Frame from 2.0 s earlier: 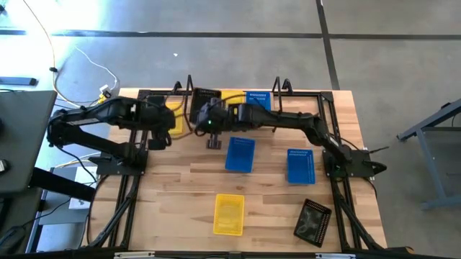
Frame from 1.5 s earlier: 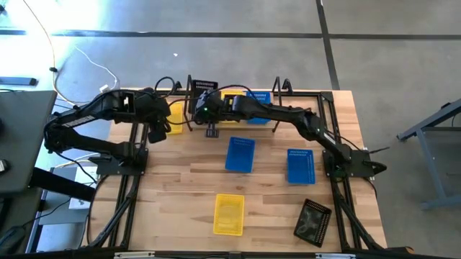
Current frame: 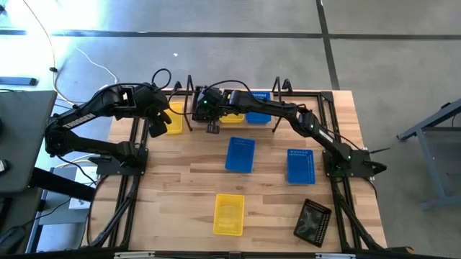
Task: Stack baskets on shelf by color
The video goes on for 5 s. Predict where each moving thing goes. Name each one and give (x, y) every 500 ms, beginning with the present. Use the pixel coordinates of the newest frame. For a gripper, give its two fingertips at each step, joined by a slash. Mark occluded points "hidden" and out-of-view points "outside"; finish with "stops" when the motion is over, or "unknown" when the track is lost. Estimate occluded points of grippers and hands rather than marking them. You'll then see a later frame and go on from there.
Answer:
robot's left gripper: (161, 107)/(164, 115) (161, 107)/(164, 115) (164, 115)/(166, 123) (161, 122)/(163, 130) (165, 122)/(167, 130) (168, 121)/(170, 129) (168, 121)/(171, 128) (168, 121)/(171, 128) (167, 121)/(171, 127) (167, 120)/(171, 126) (169, 112)/(174, 119)
robot's right gripper: (206, 115)/(206, 114) (204, 121)/(205, 116) (210, 139)/(212, 134) (227, 158)/(228, 153) (244, 173)/(245, 168) (262, 177)/(263, 172) (245, 176)/(246, 171) (242, 173)/(242, 168) (244, 172)/(244, 167) stops

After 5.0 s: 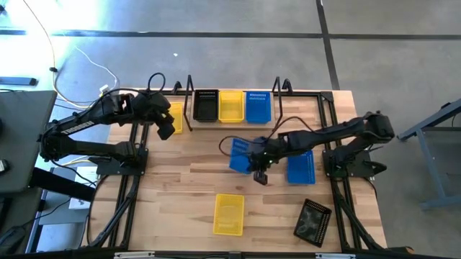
blue plastic basket: (243, 156) (249, 134) (255, 111) (258, 99) (258, 102) stops
robot's left gripper: (169, 112)/(174, 119) (175, 105)/(179, 113) (174, 100)/(179, 107) (173, 100)/(179, 106) (173, 100)/(178, 107) (173, 100)/(178, 107) (171, 105)/(176, 112) (169, 122)/(172, 129) (166, 126)/(167, 134) stops
robot's right gripper: (247, 170)/(247, 170) (247, 150)/(247, 150) (260, 118)/(260, 118) (264, 117)/(264, 117) (264, 119)/(264, 119) (264, 119)/(264, 119) (263, 116)/(263, 111) (260, 113)/(261, 108) (259, 105)/(261, 100) stops

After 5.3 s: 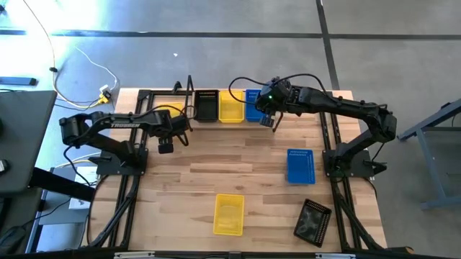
yellow plastic basket: (170, 118) (168, 116) (167, 114) (164, 107) (160, 94) (165, 81) (178, 93) (191, 105) (202, 115) (206, 118) (207, 119)
robot's left gripper: (166, 130)/(167, 137) (168, 134)/(168, 135) (168, 132)/(168, 132) (163, 125)/(163, 126) (159, 112)/(159, 112) (163, 99)/(163, 99) (178, 108)/(178, 108) (190, 120)/(190, 120) (194, 130)/(194, 130) stops
robot's right gripper: (260, 104)/(261, 99) (260, 104)/(261, 99) (260, 104)/(261, 99) (260, 104)/(261, 99) (259, 104)/(261, 100) (249, 111)/(252, 108) (228, 111)/(230, 109) (227, 113)/(230, 112) (231, 115)/(234, 114) (218, 128)/(221, 128) (215, 128)/(219, 129)

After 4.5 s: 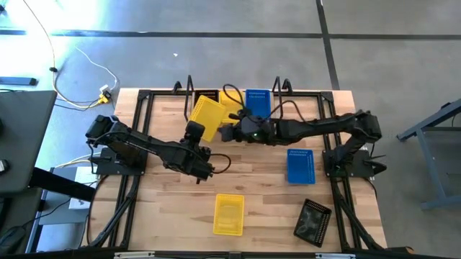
yellow plastic basket: (206, 118) (207, 119) (209, 119) (210, 117) (215, 106) (226, 91) (228, 95) (230, 99) (232, 102) (232, 104) (231, 106)
robot's left gripper: (196, 132)/(196, 132) (196, 132)/(196, 132) (198, 132)/(198, 132) (200, 132)/(198, 136) (201, 124)/(199, 130) (187, 112)/(188, 120) (174, 104)/(177, 113) (180, 114)/(181, 122) (177, 109)/(179, 117) stops
robot's right gripper: (218, 128)/(221, 128) (215, 128)/(219, 129) (218, 126)/(218, 126) (219, 118)/(219, 118) (224, 108)/(224, 108) (235, 94)/(235, 94) (245, 82)/(245, 82) (240, 98)/(240, 98) (241, 103)/(241, 103) stops

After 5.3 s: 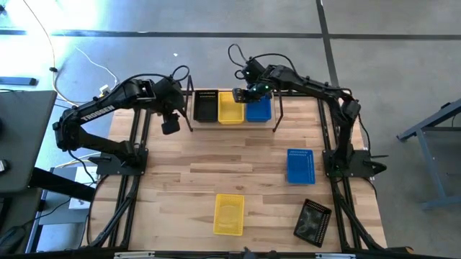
blue plastic basket: (300, 166) (300, 166) (300, 166) (300, 166) (300, 166) (300, 166) (300, 166) (291, 169) (280, 172) (251, 142) (252, 94)
robot's left gripper: (177, 108)/(179, 117) (175, 118)/(177, 125) (175, 118)/(177, 126) (175, 118)/(177, 126) (175, 118)/(177, 126) (174, 118)/(177, 126) (174, 118)/(177, 125) (176, 117)/(179, 125) (178, 114)/(181, 121) stops
robot's right gripper: (239, 103)/(243, 103) (246, 121)/(249, 119) (261, 141)/(264, 137) (278, 149)/(280, 145) (291, 166)/(293, 162) (300, 182)/(300, 176) (302, 187)/(302, 182) (299, 186)/(299, 185) (280, 182)/(280, 182) (254, 152)/(254, 152) (252, 112)/(253, 112)

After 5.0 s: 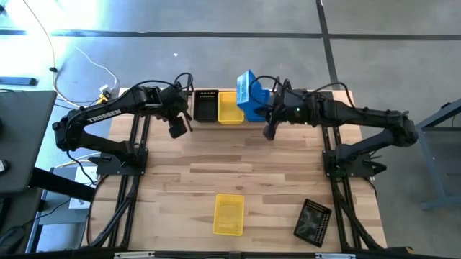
blue plastic basket: (252, 94) (256, 97) (259, 100) stops
robot's left gripper: (179, 114)/(182, 121) (179, 117)/(184, 123) (179, 117)/(184, 123) (179, 117)/(184, 123) (180, 119)/(185, 125) (184, 129)/(187, 136) (186, 146)/(187, 155) (195, 164)/(194, 173) (205, 181)/(202, 190) (214, 193)/(208, 200) (217, 201)/(210, 205)
robot's right gripper: (252, 112)/(253, 112) (259, 111)/(259, 111) (262, 113)/(262, 113) (263, 113)/(263, 113) (261, 114)/(262, 109) (256, 131)/(257, 127) (252, 154)/(256, 151) (255, 176)/(259, 173) stops

